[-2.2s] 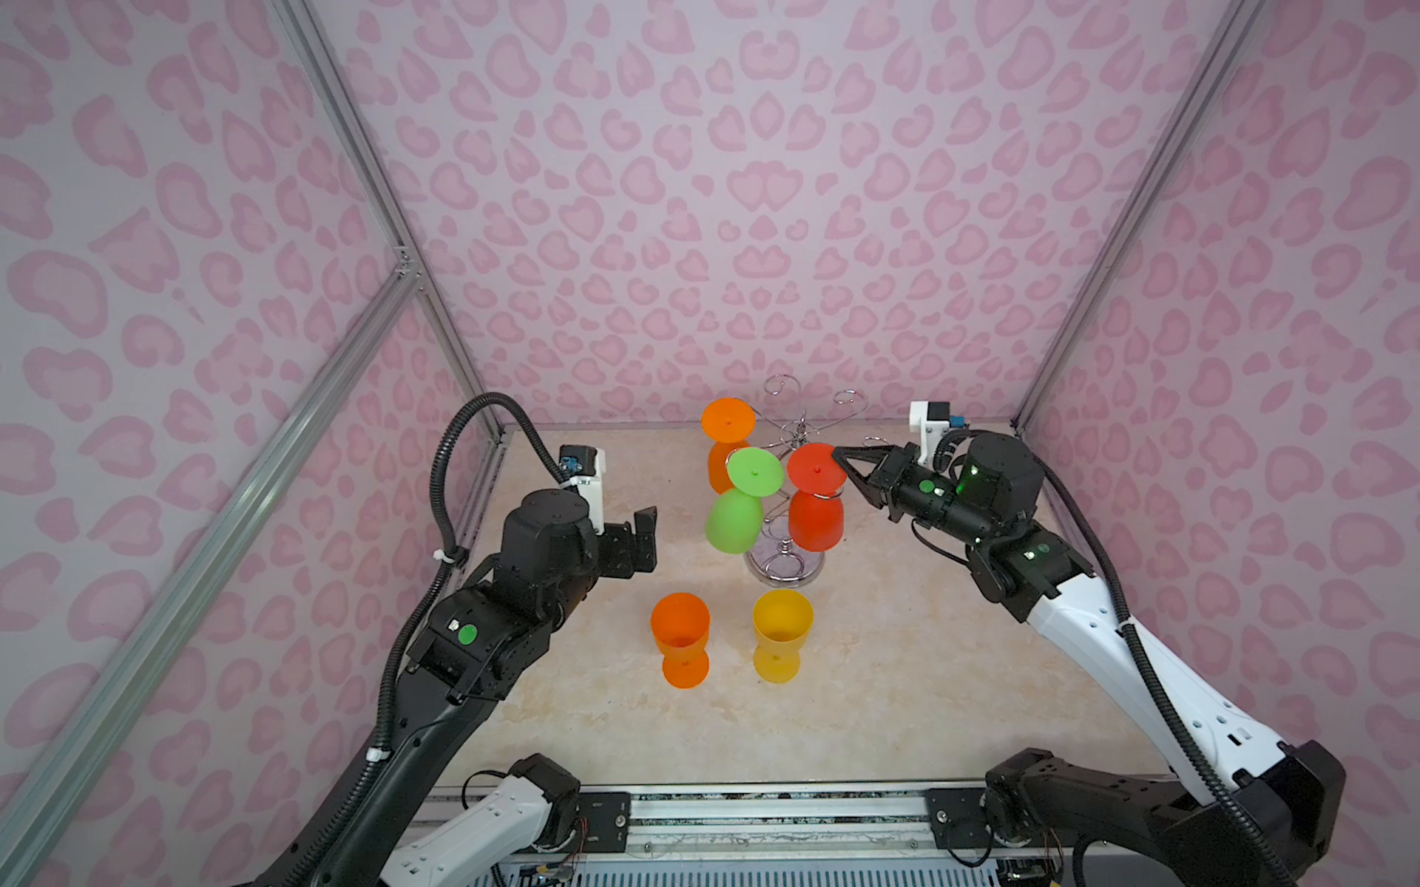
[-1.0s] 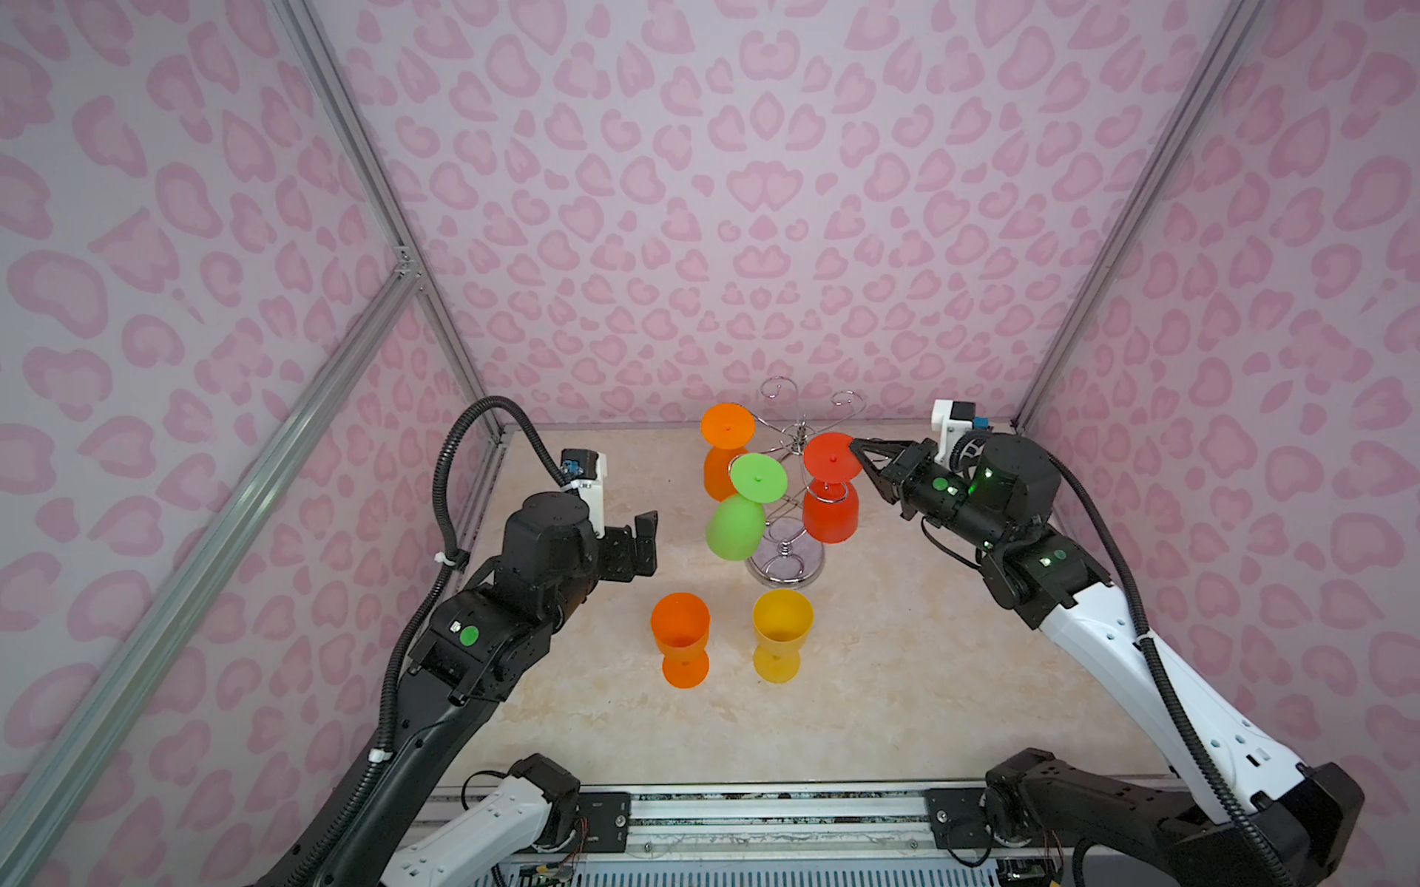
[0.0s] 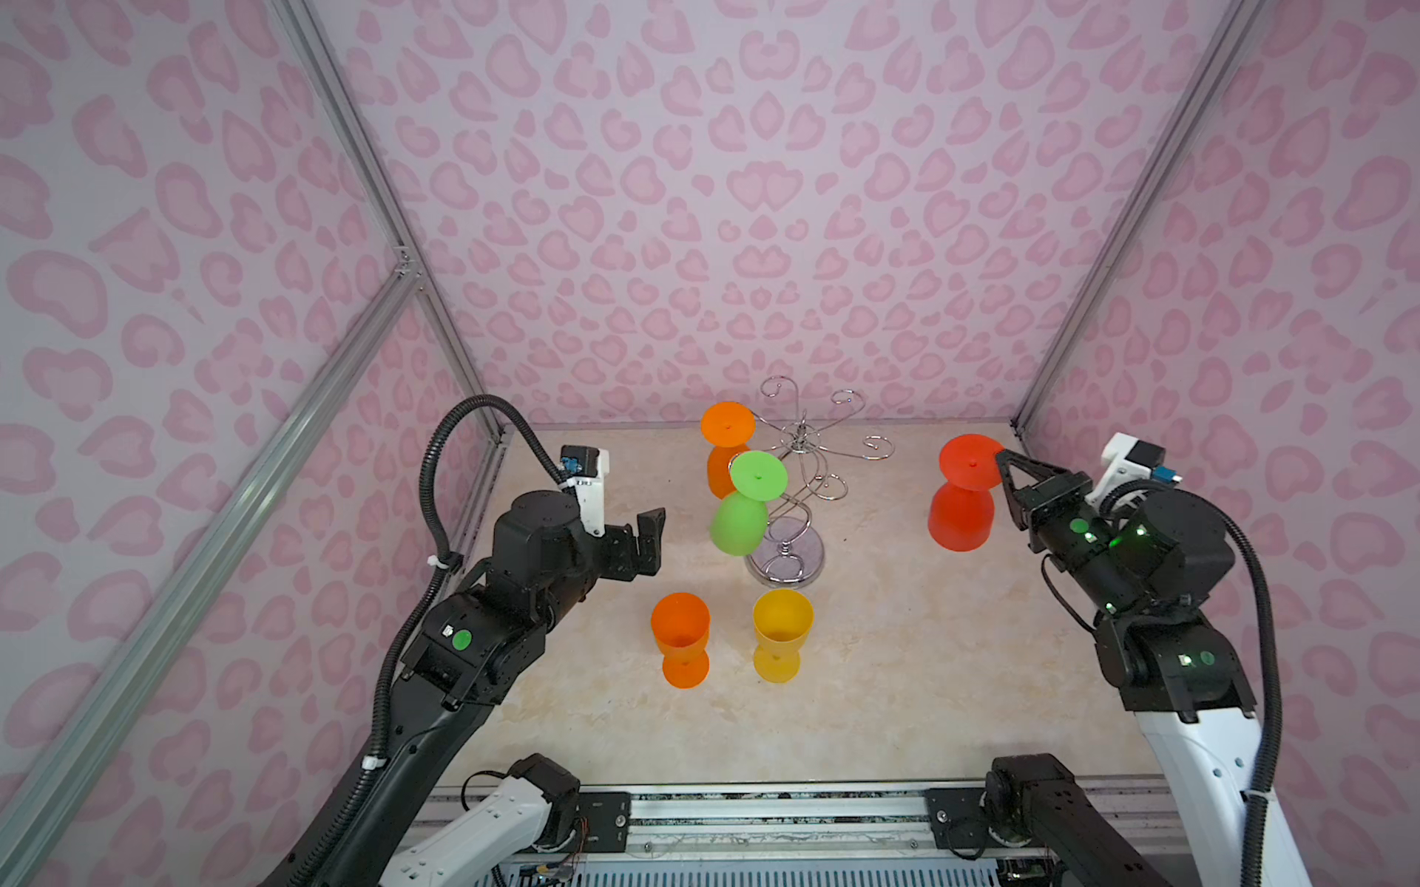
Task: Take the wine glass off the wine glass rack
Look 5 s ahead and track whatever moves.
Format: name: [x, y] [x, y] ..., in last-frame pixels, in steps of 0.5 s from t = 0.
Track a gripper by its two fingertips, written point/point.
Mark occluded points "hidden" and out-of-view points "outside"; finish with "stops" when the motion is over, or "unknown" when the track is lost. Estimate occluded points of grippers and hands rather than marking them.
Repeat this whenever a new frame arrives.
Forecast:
red wine glass: [963, 499] [929, 417] [855, 388] [803, 411] [799, 415] [793, 415] [854, 457] [873, 537] [876, 623] hidden [857, 626]
robot's left gripper: [596, 505]/[663, 513] [710, 450]/[741, 483] [761, 424]/[763, 467] [769, 410]/[767, 443] [765, 430]/[763, 440] [761, 447]/[761, 449] [828, 472]/[828, 475] [869, 583]/[871, 586] [873, 635]/[874, 638] [861, 648]/[861, 651] [860, 643]/[862, 656]
robot's right gripper: [1000, 453]/[1000, 454] [1067, 375]/[1067, 376] [918, 374]/[917, 374] [890, 398]/[889, 398] [903, 387]/[902, 387] [899, 399]/[884, 399] [1032, 441]/[1059, 456] [1071, 477]/[1109, 499] [1061, 490]/[1095, 513] [1052, 492]/[1083, 513] [1043, 489]/[1072, 510]

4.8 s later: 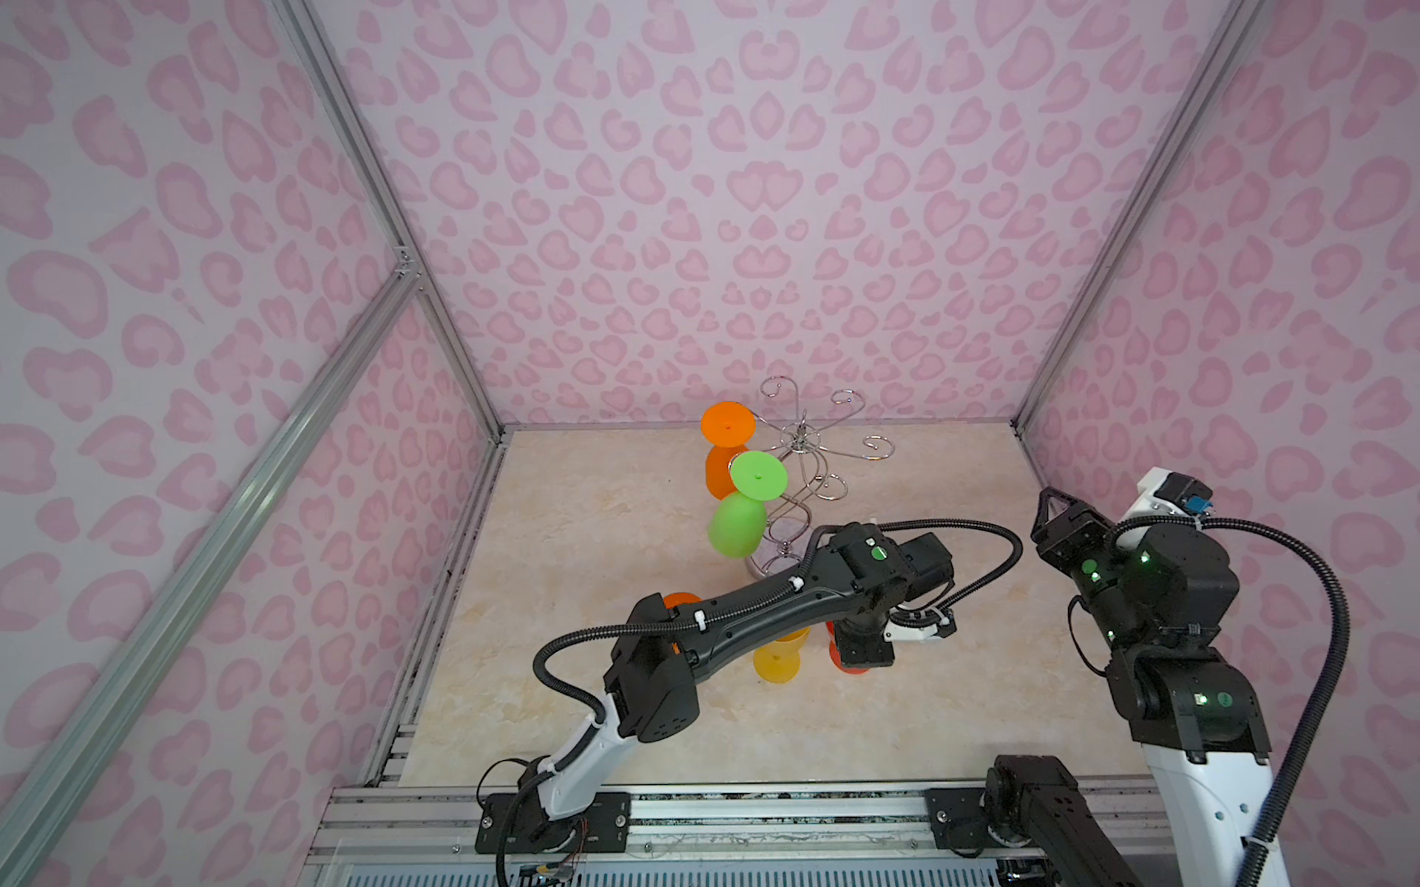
robot's left gripper: [859, 651]/[859, 653] [866, 628]/[871, 656] [877, 559]/[893, 600] [717, 490]/[748, 495] [723, 497]/[741, 481] [735, 502]/[749, 482] [752, 502]/[764, 483] [757, 498]/[766, 485] stops
robot's right gripper: [1046, 490]/[1075, 511] [1045, 491]/[1073, 511] [1036, 498]/[1063, 517] [1023, 500]/[1048, 518] [1021, 500]/[1045, 517] stops

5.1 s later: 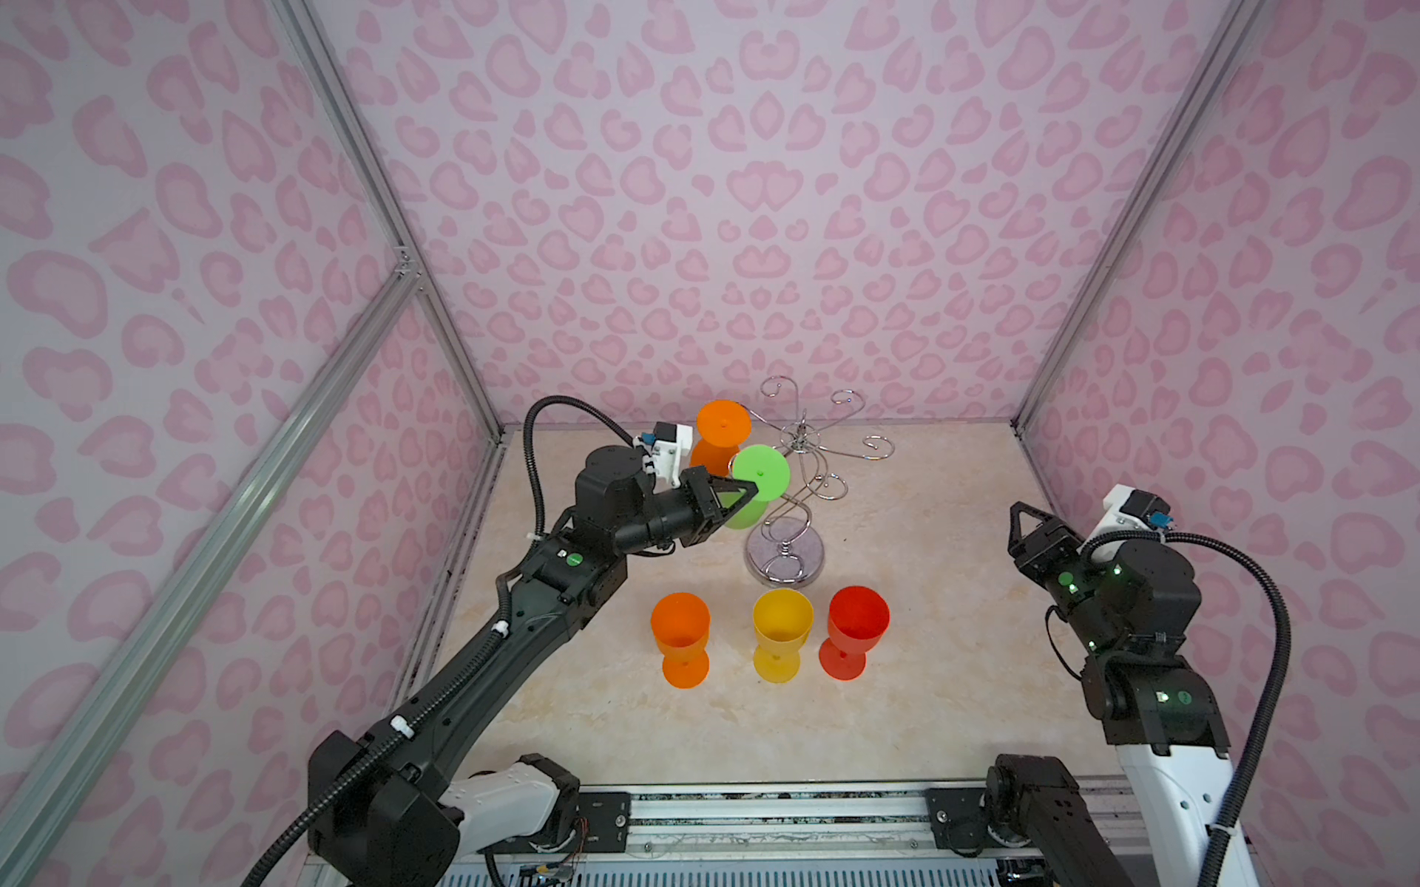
green wine glass: [750, 488] [745, 483] [735, 481] [743, 477] [760, 487] [776, 498] [777, 470] [799, 402] [828, 391] [852, 392] [877, 392]
robot's left gripper: [755, 490]/[756, 488] [746, 482]/[747, 480] [736, 473]/[737, 471] [742, 463]/[743, 461] [764, 473]/[764, 471] [775, 490]/[776, 488] [762, 481]/[763, 479] [766, 424]/[766, 423] [799, 389]/[797, 387] [803, 395]/[800, 394] [808, 402]/[805, 401]
robot's right gripper: [1015, 505]/[1038, 523] [1012, 504]/[1034, 522] [1012, 501]/[1034, 518] [1015, 502]/[1037, 520] [1015, 504]/[1037, 522] [1015, 505]/[1037, 523] [1008, 503]/[1027, 520] [991, 490]/[1007, 501] [968, 438]/[967, 436] [952, 429]/[935, 410] [930, 429]/[921, 416]

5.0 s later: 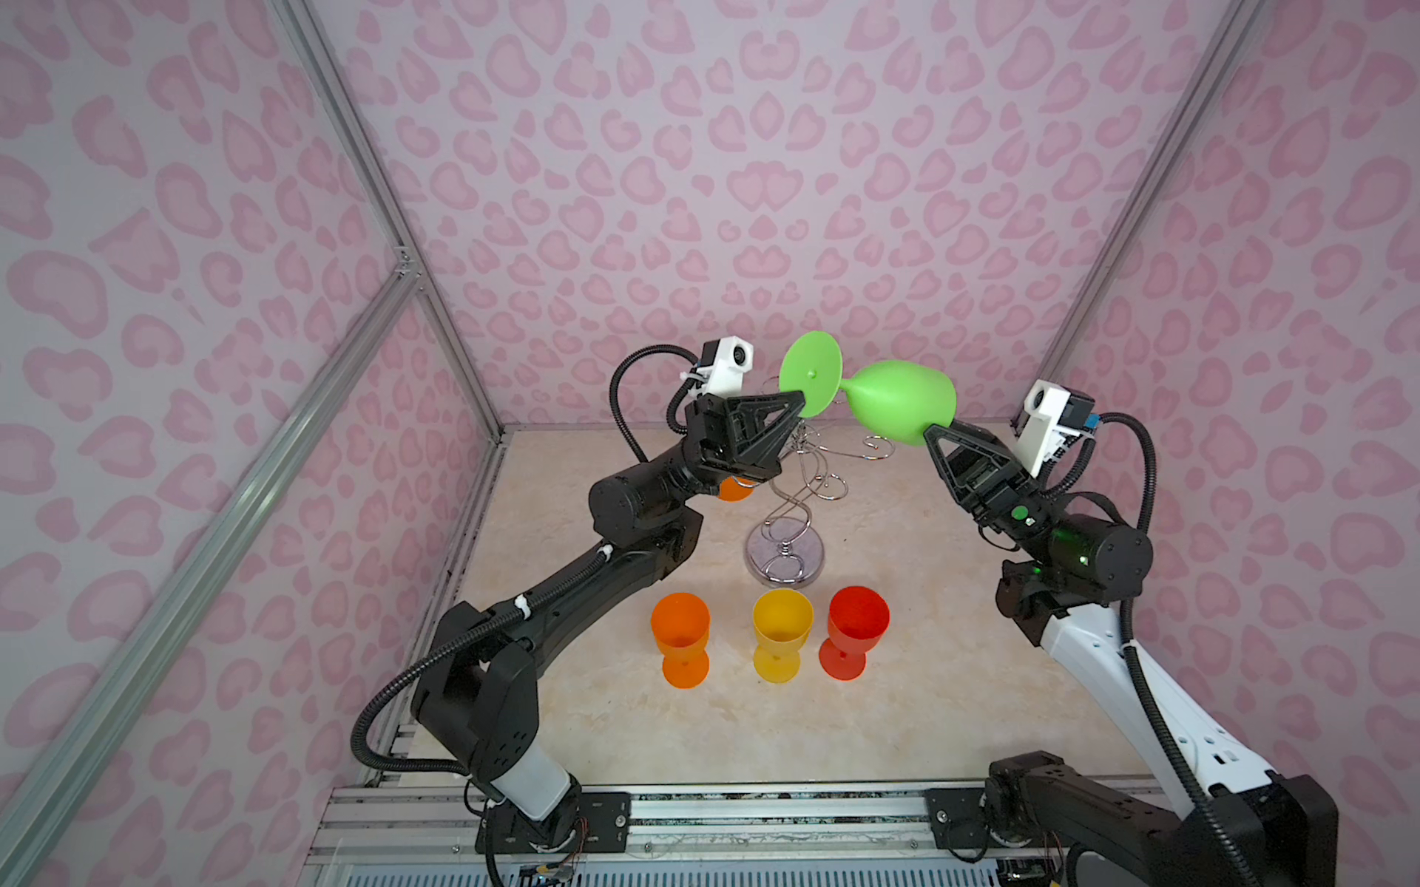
green wine glass: [879, 392] [930, 392] [982, 392] [1034, 392] [987, 456] [940, 519] [907, 556] [894, 555] [884, 555] stops
robot's left gripper: [808, 402]/[805, 401] [808, 395]/[803, 394] [828, 411]/[794, 395] [830, 423]/[808, 417] [691, 416]/[712, 436] [616, 439]/[660, 453] [613, 443]/[658, 458] [614, 449]/[659, 464] [615, 455]/[660, 470] [624, 462]/[669, 470] [637, 447]/[668, 434]
robot's right gripper: [929, 429]/[921, 417] [933, 434]/[930, 431] [952, 436]/[951, 435] [1038, 424]/[1039, 424] [1020, 474]/[1021, 474] [940, 526]/[941, 526] [892, 557]/[893, 557] [883, 560]/[884, 560] [872, 553]/[886, 551] [880, 536]/[900, 533] [915, 538]/[939, 535]

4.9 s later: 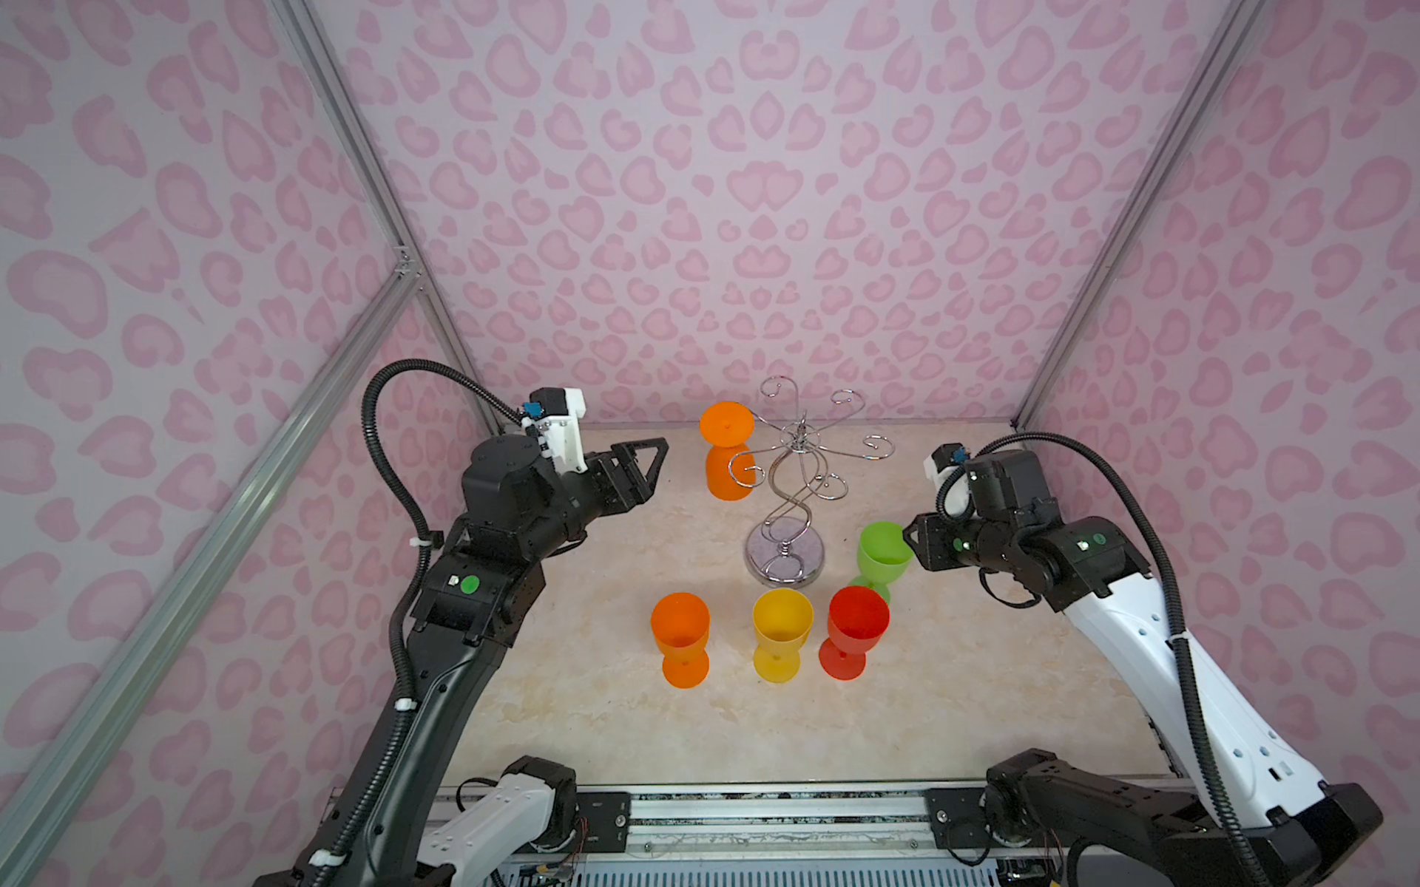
robot's left gripper: [631, 453]/[666, 444] [679, 449]/[698, 428] [693, 454]/[706, 429] [712, 440]/[716, 420] [717, 432]/[719, 421] [717, 430]/[718, 426] [714, 426]/[715, 424] [707, 407]/[707, 405] [722, 397]/[723, 395] [738, 410]/[739, 408] [725, 433]/[725, 431]
robot's right gripper: [905, 535]/[928, 532] [957, 528]/[985, 530] [962, 527]/[991, 530] [958, 528]/[986, 531] [957, 530]/[985, 534] stops

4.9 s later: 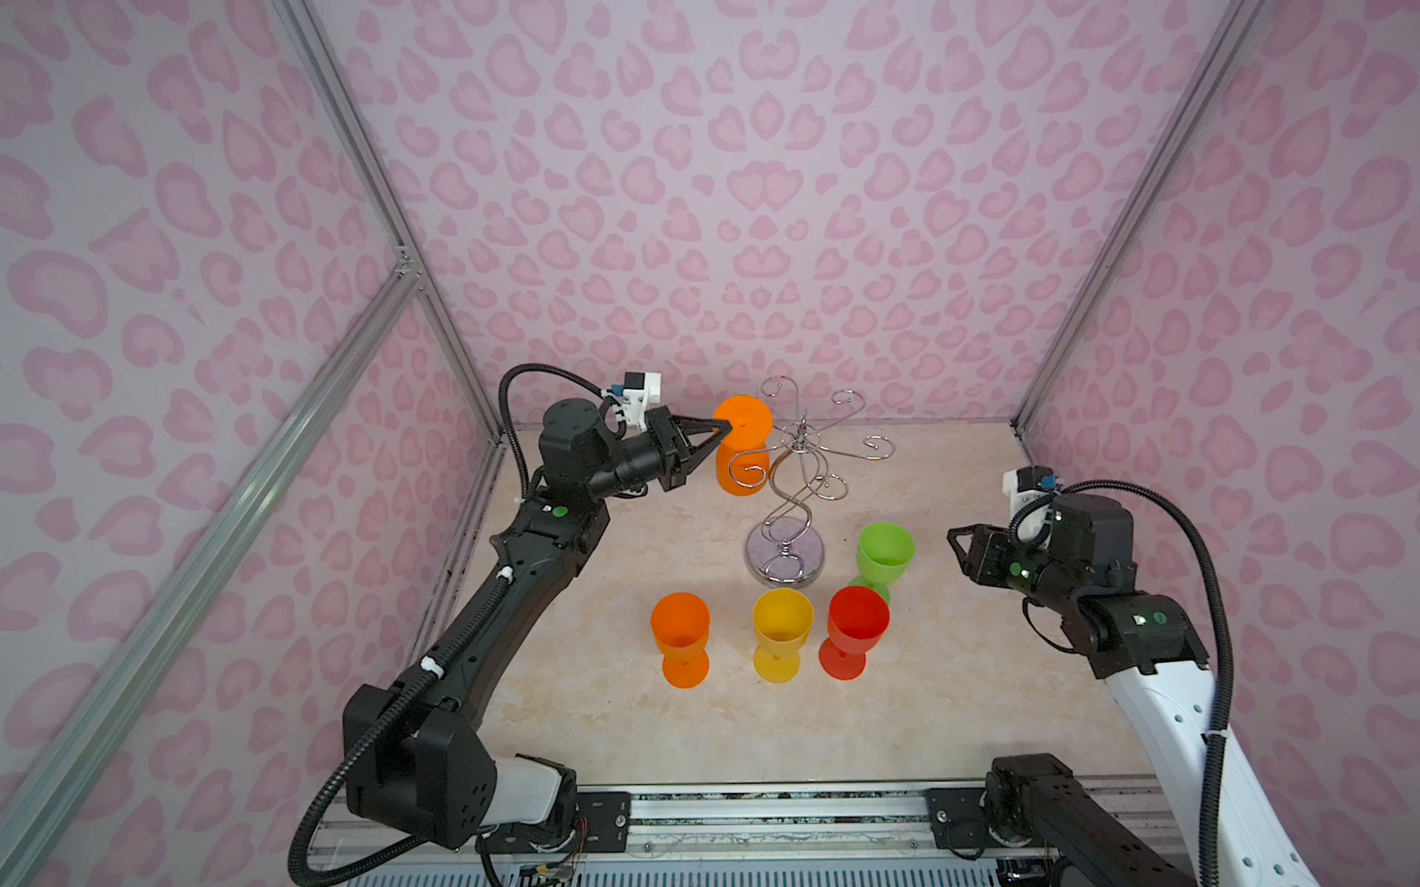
orange wine glass: [743, 450] [675, 469] [624, 421] [712, 362] [822, 377] [892, 403] [908, 414] [921, 419] [929, 452] [938, 484] [945, 510]
robot's left gripper: [730, 429]/[730, 427] [664, 448]/[665, 446] [593, 420]/[593, 418] [650, 351]/[648, 350] [782, 369]/[780, 367] [822, 390]/[820, 388] [829, 391]/[826, 389] [849, 393]/[819, 377] [853, 406]/[818, 385] [803, 410]/[782, 403] [759, 416]/[753, 420]
robot's right gripper: [950, 534]/[976, 538] [948, 529]/[974, 533] [951, 506]/[974, 510] [937, 459]/[948, 459] [925, 442]/[928, 437] [940, 442]/[939, 433] [949, 449]/[948, 444] [957, 457]/[957, 456] [1043, 402]/[1044, 402] [976, 474]/[977, 474] [915, 500]/[916, 500]

